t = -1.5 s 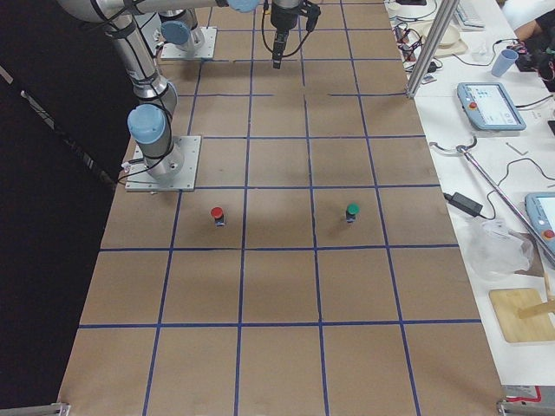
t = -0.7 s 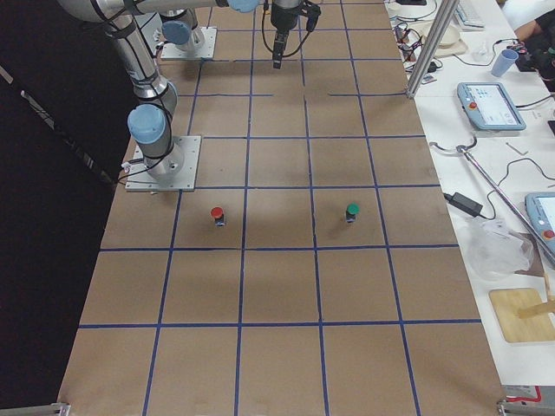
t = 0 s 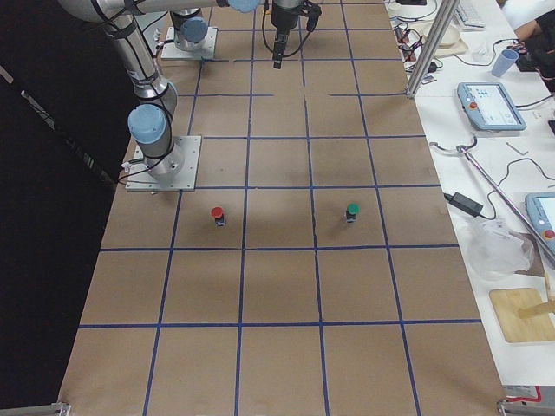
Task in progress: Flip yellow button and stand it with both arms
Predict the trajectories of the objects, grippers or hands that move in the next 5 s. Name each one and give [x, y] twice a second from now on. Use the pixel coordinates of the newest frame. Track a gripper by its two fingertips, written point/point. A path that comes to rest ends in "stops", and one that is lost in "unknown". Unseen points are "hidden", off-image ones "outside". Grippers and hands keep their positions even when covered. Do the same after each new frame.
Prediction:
robot's left gripper: outside outside outside outside/[272, 2] outside/[269, 8] [268, 1]/[267, 8] [267, 3]/[267, 7] [270, 1]/[269, 4] outside outside outside
robot's right gripper: [282, 51]/[277, 68] [282, 51]/[277, 68] [282, 51]/[277, 68] [282, 51]/[277, 68] [281, 52]/[276, 69] [281, 52]/[276, 69] [281, 53]/[276, 69] [279, 50]/[274, 67] [279, 51]/[273, 68] [280, 44]/[268, 63] [290, 25]/[268, 40]

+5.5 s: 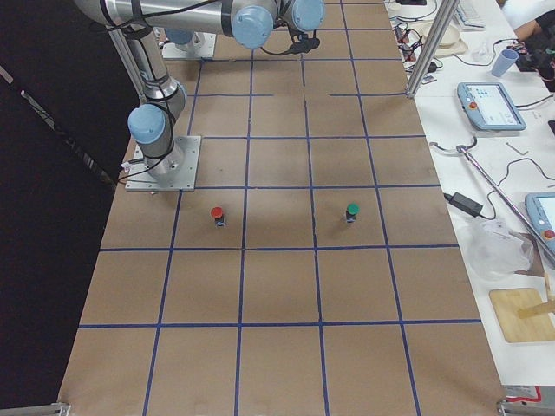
robot's right gripper: [304, 14]/[278, 22] [306, 4]/[278, 7] outside outside outside outside outside outside outside outside [291, 7]/[279, 9]

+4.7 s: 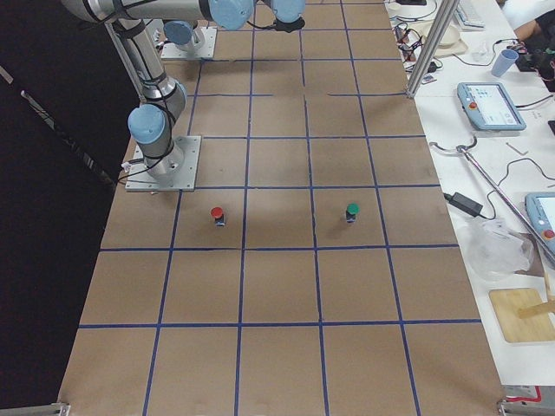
yellow push button: hidden hidden [264, 60] [270, 103] [277, 147] [283, 185] [288, 203] [288, 207] stops
robot's right gripper: outside [287, 20]/[275, 24] [270, 58]/[263, 68] [269, 103]/[270, 114] [276, 146]/[283, 155] [280, 179]/[290, 186] [283, 198]/[294, 202] [283, 203]/[294, 207] [283, 204]/[293, 207] [278, 202]/[297, 208] [281, 197]/[305, 204]

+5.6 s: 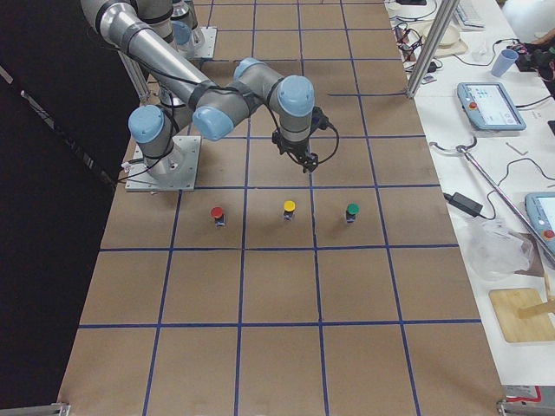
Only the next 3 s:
robot's right gripper: [284, 151]/[305, 169] [287, 108]/[300, 128] [281, 78]/[288, 98] [272, 59]/[273, 78] [270, 50]/[266, 68] stops

